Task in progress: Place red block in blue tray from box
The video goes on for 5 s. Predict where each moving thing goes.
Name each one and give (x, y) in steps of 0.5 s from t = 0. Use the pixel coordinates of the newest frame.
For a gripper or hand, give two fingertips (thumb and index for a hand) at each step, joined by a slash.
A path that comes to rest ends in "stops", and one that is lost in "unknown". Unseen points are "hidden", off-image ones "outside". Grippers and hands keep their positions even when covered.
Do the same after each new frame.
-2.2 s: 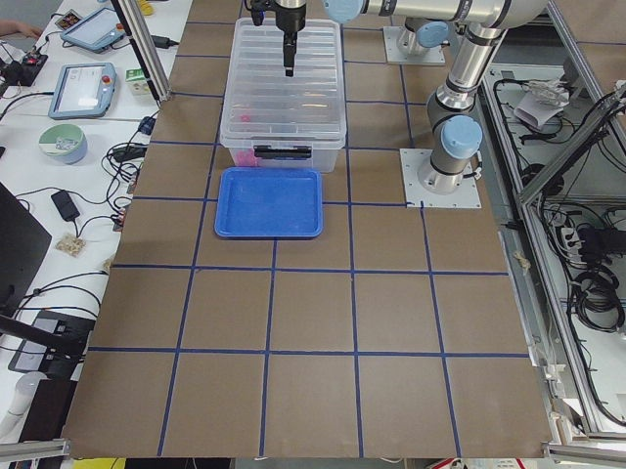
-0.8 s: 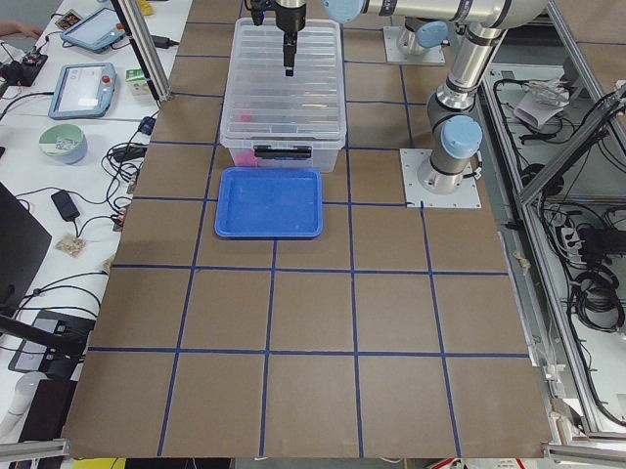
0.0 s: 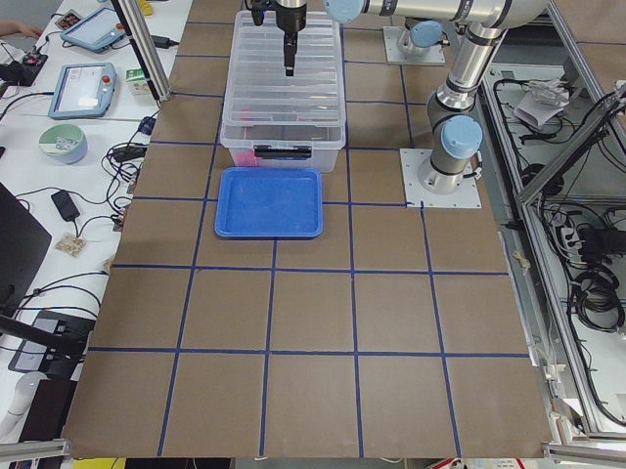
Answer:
clear plastic box lid: (285, 66) (285, 58) (286, 50) (287, 42) stops
black robot gripper: (290, 76)/(290, 68) (290, 76)/(290, 68) (290, 76)/(290, 68) (290, 77)/(290, 69) (290, 83)/(290, 75) (290, 99)/(290, 91) (290, 117)/(290, 109) (290, 135)/(290, 127) (291, 142)/(292, 135) (291, 145)/(295, 138) (294, 148)/(298, 142)
human hand: (35, 36)/(43, 34) (35, 36)/(43, 34) (35, 36)/(43, 34) (35, 36)/(43, 34) (35, 36)/(43, 35) (31, 41)/(40, 41) (26, 47)/(35, 48) (21, 54)/(31, 55) stops

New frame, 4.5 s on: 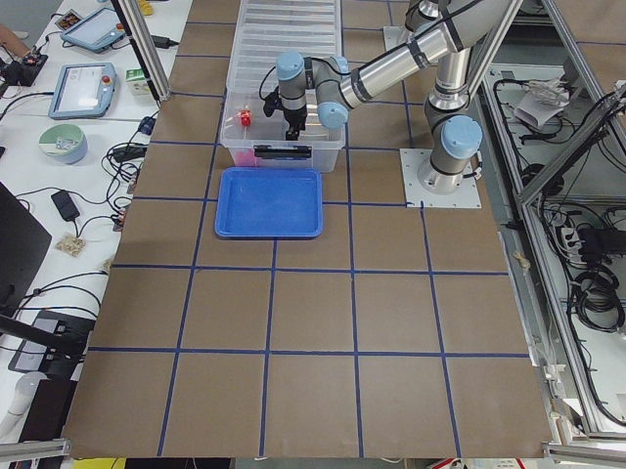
red block: hidden hidden hidden hidden hidden (273, 108) (270, 138) (267, 174) (270, 187) (274, 200) (277, 210)
black robot gripper: (291, 145)/(295, 138) (293, 148)/(298, 142) (296, 151)/(301, 146) (296, 150)/(300, 146) (290, 139)/(292, 134) (282, 123)/(280, 116) (275, 147)/(272, 141) (270, 181)/(267, 174) (270, 184)/(267, 176) (271, 186)/(266, 178) (272, 178)/(268, 169)

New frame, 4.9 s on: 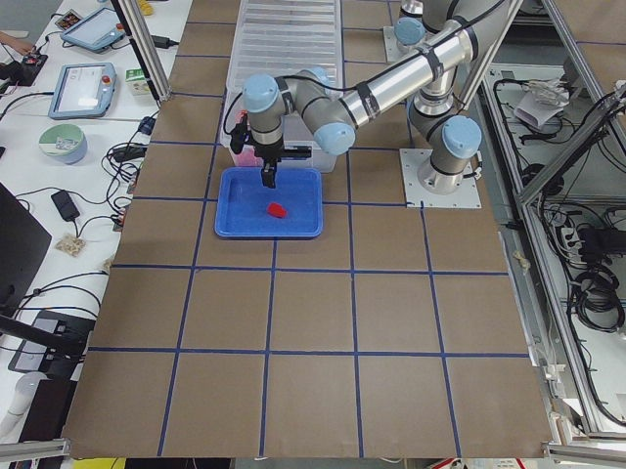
clear plastic box lid: (288, 39) (288, 39) (287, 40) (287, 45) (286, 52) (286, 63) (285, 74) stops
black robot gripper: (271, 189)/(266, 180) (279, 127)/(275, 119) (285, 83)/(283, 75) (288, 75)/(288, 67) (290, 71)/(291, 63) (290, 71)/(291, 64) stops

